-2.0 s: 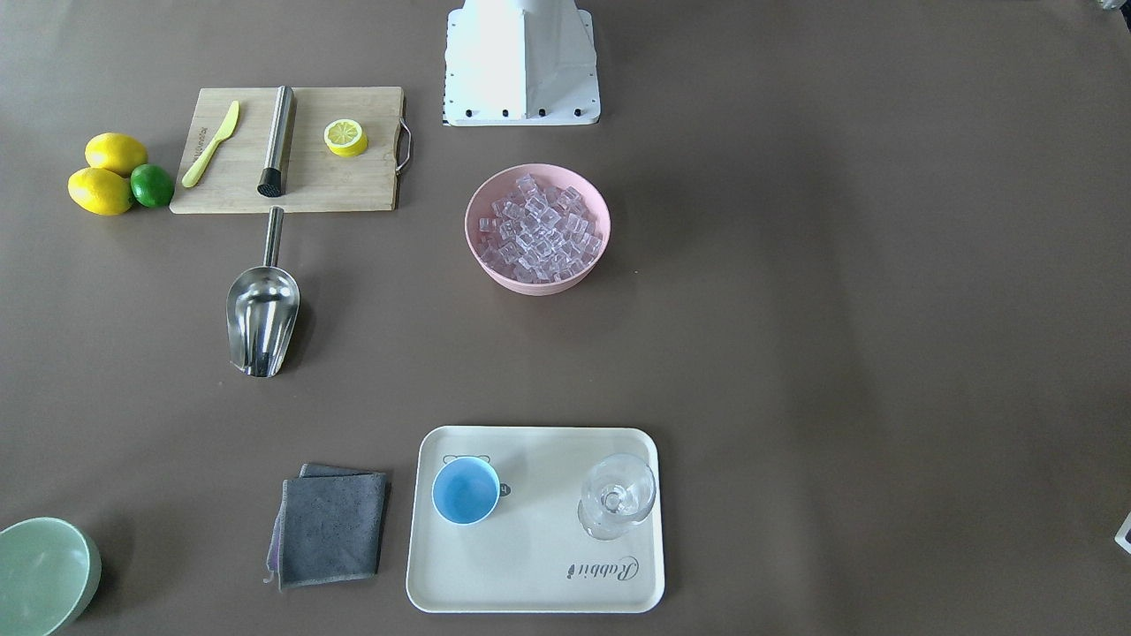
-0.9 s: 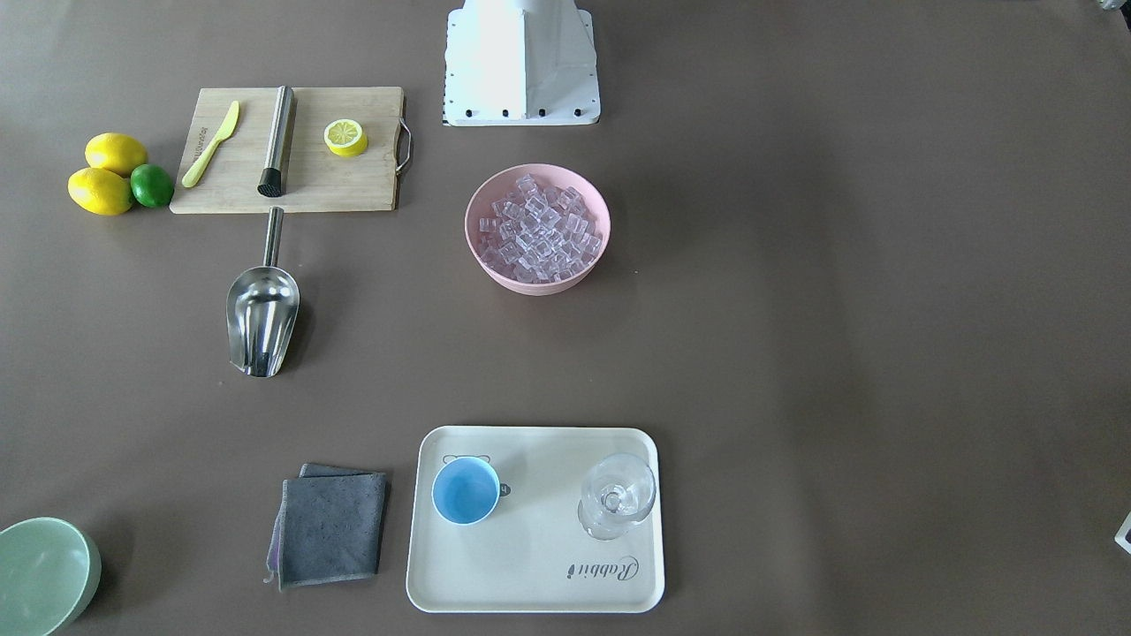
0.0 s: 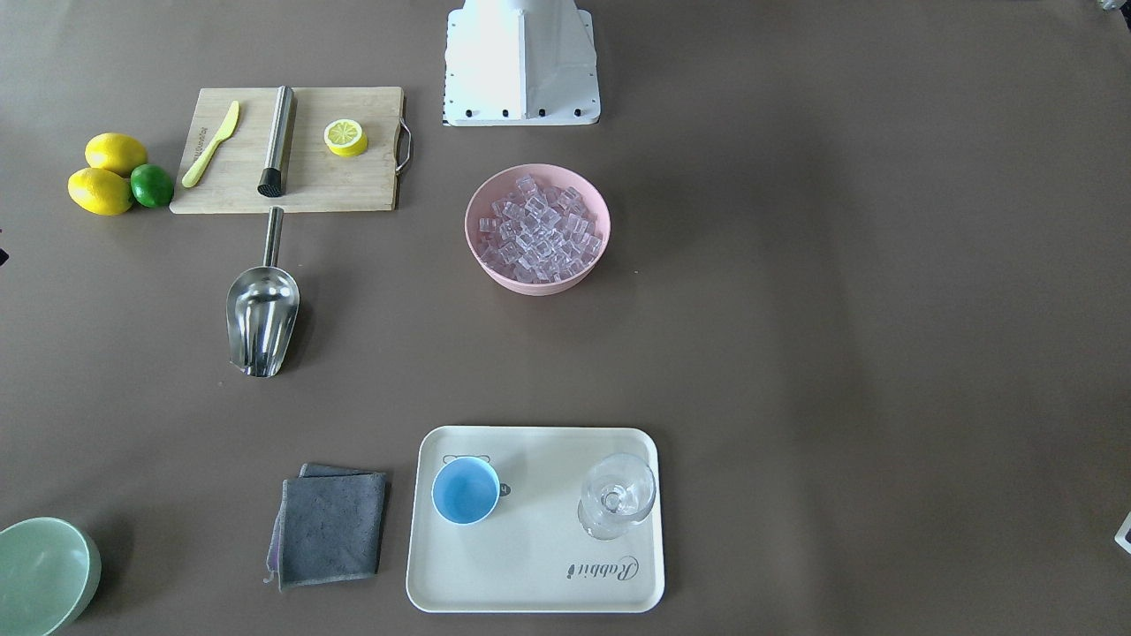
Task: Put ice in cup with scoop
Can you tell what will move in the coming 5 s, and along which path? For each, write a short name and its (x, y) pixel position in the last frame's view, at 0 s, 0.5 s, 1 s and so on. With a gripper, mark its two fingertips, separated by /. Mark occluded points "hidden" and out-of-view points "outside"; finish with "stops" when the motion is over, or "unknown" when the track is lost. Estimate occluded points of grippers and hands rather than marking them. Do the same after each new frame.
metal scoop: (263, 304) (263, 304) (263, 304) (263, 304) (263, 304) (258, 296) (253, 284) (270, 264) (288, 244) (326, 221) (363, 199)
robot's left gripper: outside outside outside/(1090, 218) (1087, 263)/(1018, 231) (987, 309)/(922, 270) (887, 321)/(837, 275) (808, 317)/(773, 267) (729, 289)/(708, 239) (678, 273)/(668, 223) (650, 266)/(643, 216) (647, 274)/(638, 224)
robot's right gripper: (4, 264)/outside (164, 245)/(96, 235) (276, 229)/(211, 220) (297, 233)/(236, 224) (302, 243)/(250, 238) (282, 239)/(264, 237) (271, 218)/(256, 217) (252, 182)/(235, 184) (249, 174)/(231, 180) (247, 167)/(232, 175) (280, 159)/(271, 170)

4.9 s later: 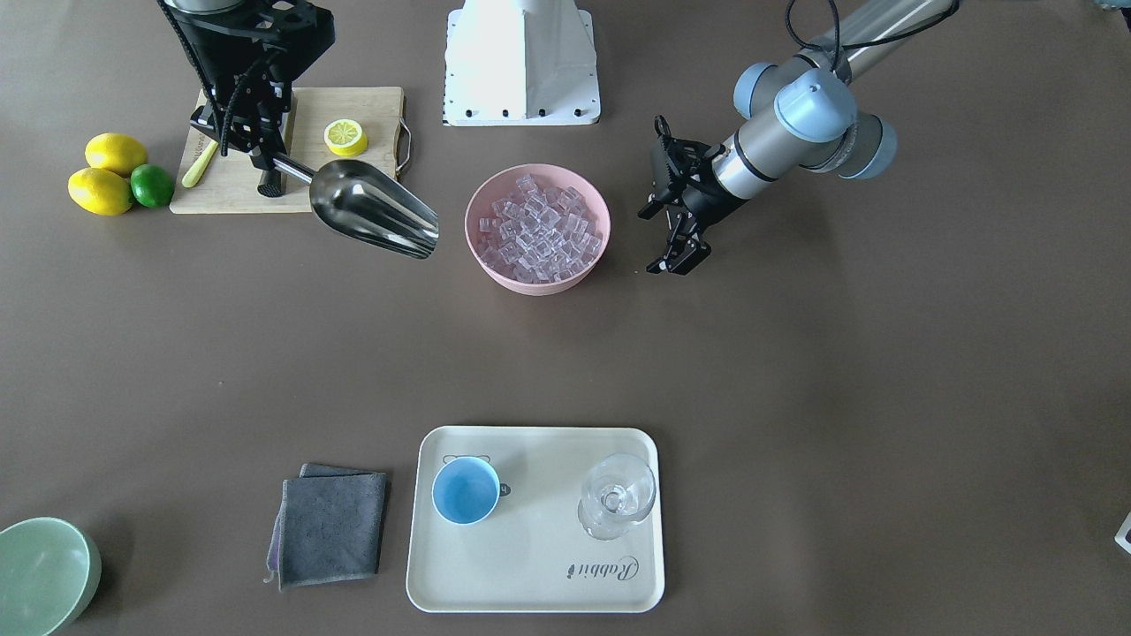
metal scoop: (360, 200) (389, 193) (404, 188) (419, 189) (436, 199) (453, 205) (463, 213) (468, 217) (470, 217) (472, 217) (480, 216)
robot's left gripper: (647, 273)/(639, 223) (618, 276)/(610, 226) (602, 272)/(595, 223) (600, 271)/(594, 221) (600, 270)/(594, 221) (598, 269)/(593, 220) stops
robot's right gripper: (277, 159)/(267, 170) (298, 167)/(294, 180) (305, 152)/(302, 165) (349, 152)/(347, 166) (365, 163)/(365, 176) (383, 175)/(384, 187) (393, 186)/(395, 198) (396, 196)/(397, 207) (391, 201)/(391, 212) (393, 210)/(393, 220) (401, 221)/(401, 231)

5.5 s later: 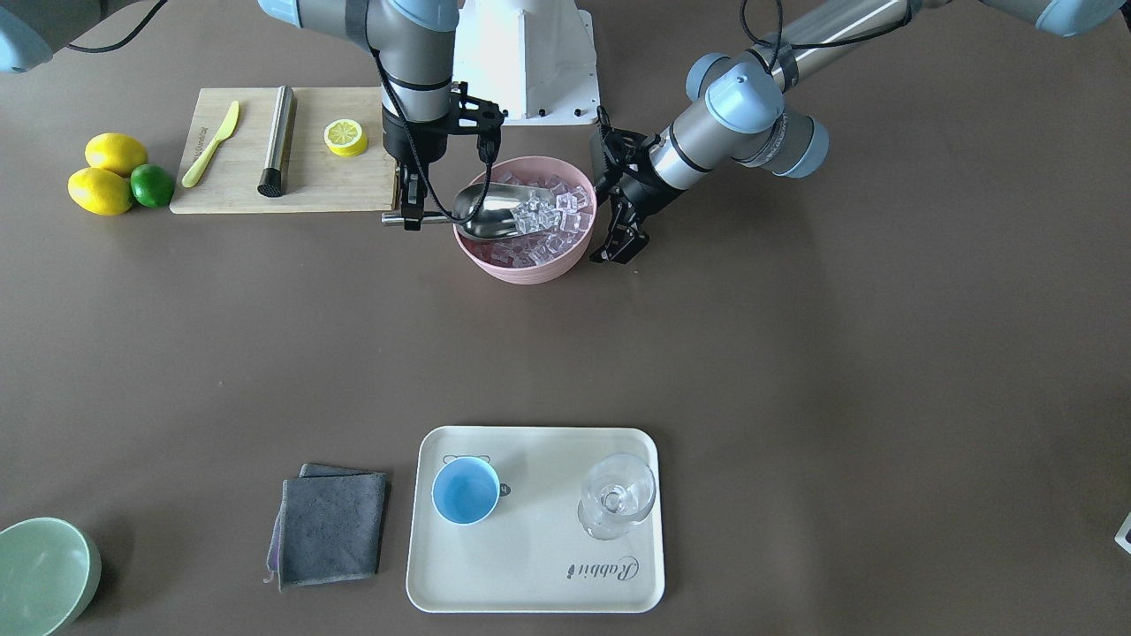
metal scoop: (489, 214) (478, 220) (467, 226) (445, 248) (411, 308) (404, 379) (396, 424) (394, 425) (392, 425) (390, 421) (389, 411)
portion of clear ice cubes: (535, 216) (516, 225) (496, 234) (468, 261) (432, 327) (421, 404) (416, 446) (418, 451) (421, 456) (427, 461) (439, 463)
robot's left gripper: (591, 263)/(585, 214) (585, 260)/(579, 211) (584, 260)/(578, 211) (591, 262)/(585, 213) (606, 265)/(599, 217) (617, 261)/(609, 212) (647, 247)/(635, 196) (712, 258)/(686, 206) (882, 289)/(823, 242) (1100, 284)/(1020, 259) outside/(1127, 267)
robot's right gripper: (412, 219)/(412, 229) (416, 215)/(415, 226) (402, 217)/(400, 228) (365, 229)/(358, 241) (357, 256)/(344, 267) (357, 305)/(342, 315) (348, 334)/(332, 344) (339, 335)/(323, 346) (334, 325)/(318, 336) stops

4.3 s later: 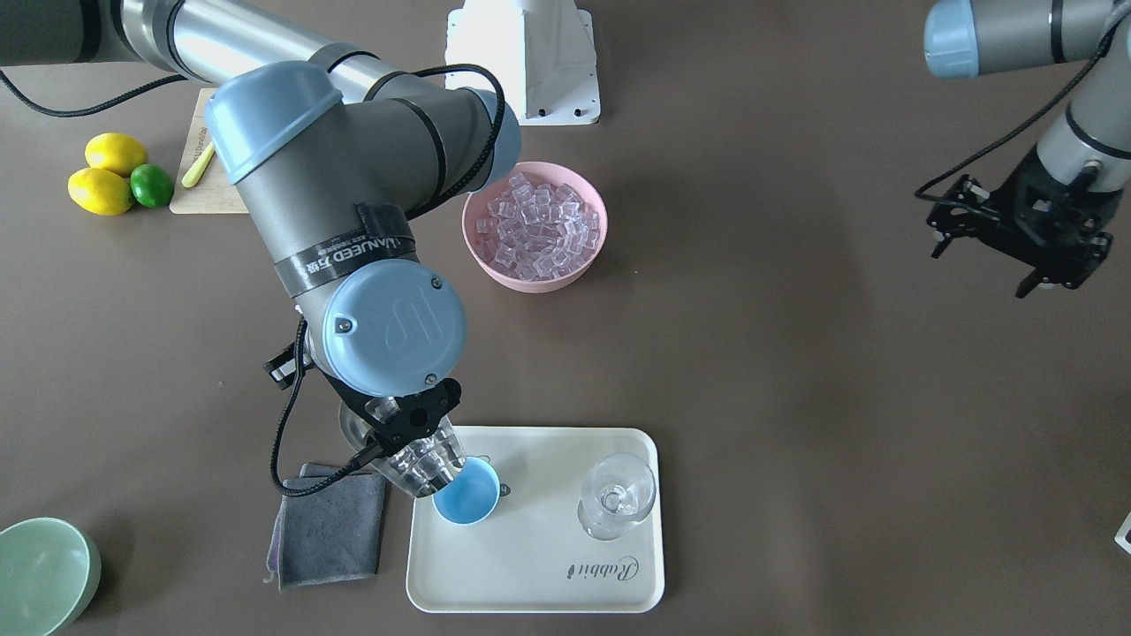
metal scoop: (391, 426) (390, 415) (389, 406) (387, 403) (385, 399) (343, 384) (254, 354) (138, 314) (80, 298) (80, 307) (80, 316)
portion of clear ice cubes: (422, 459) (434, 462) (445, 466) (454, 476) (463, 486) stops
robot's left gripper: (1008, 291)/(932, 255) outside/(1097, 259) outside outside outside outside outside outside outside outside outside
robot's right gripper: (336, 327)/(319, 339) (340, 326)/(323, 337) (344, 315)/(328, 326) (341, 307)/(324, 318) (336, 309)/(319, 320) (322, 297)/(306, 308) (214, 264)/(195, 274) (115, 226)/(95, 230) (81, 211)/(62, 212) (78, 235)/(61, 234) (85, 245)/(49, 244)

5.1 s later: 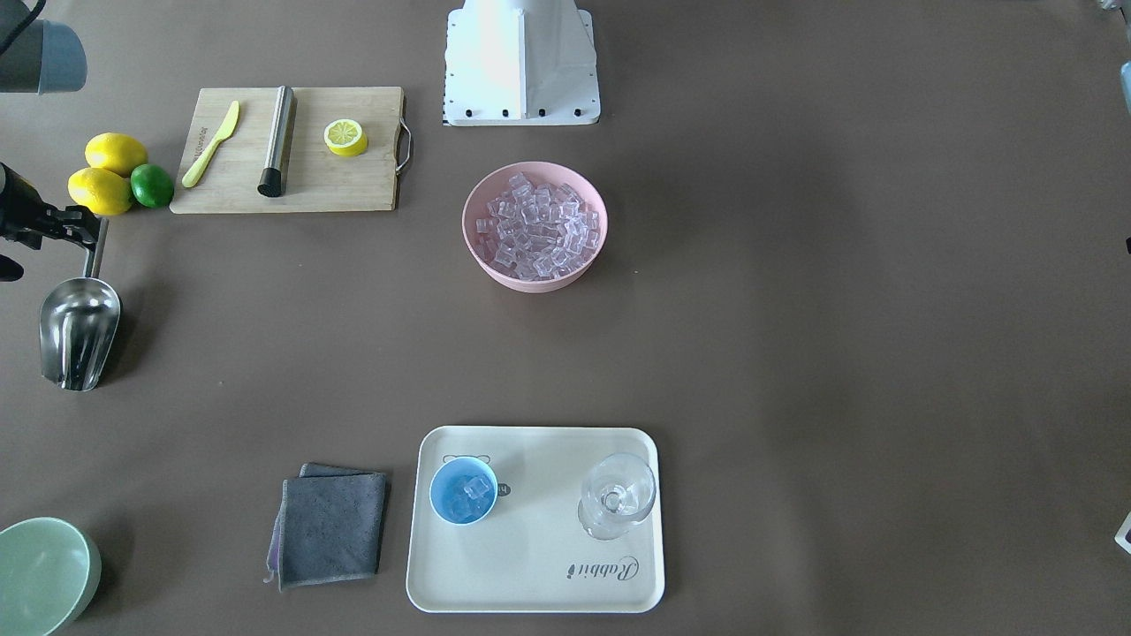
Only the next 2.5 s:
robot's left gripper: outside outside/(1116, 232) outside/(1100, 225) stops
robot's right gripper: (90, 245)/(44, 244) (80, 231)/(6, 233) outside outside outside outside

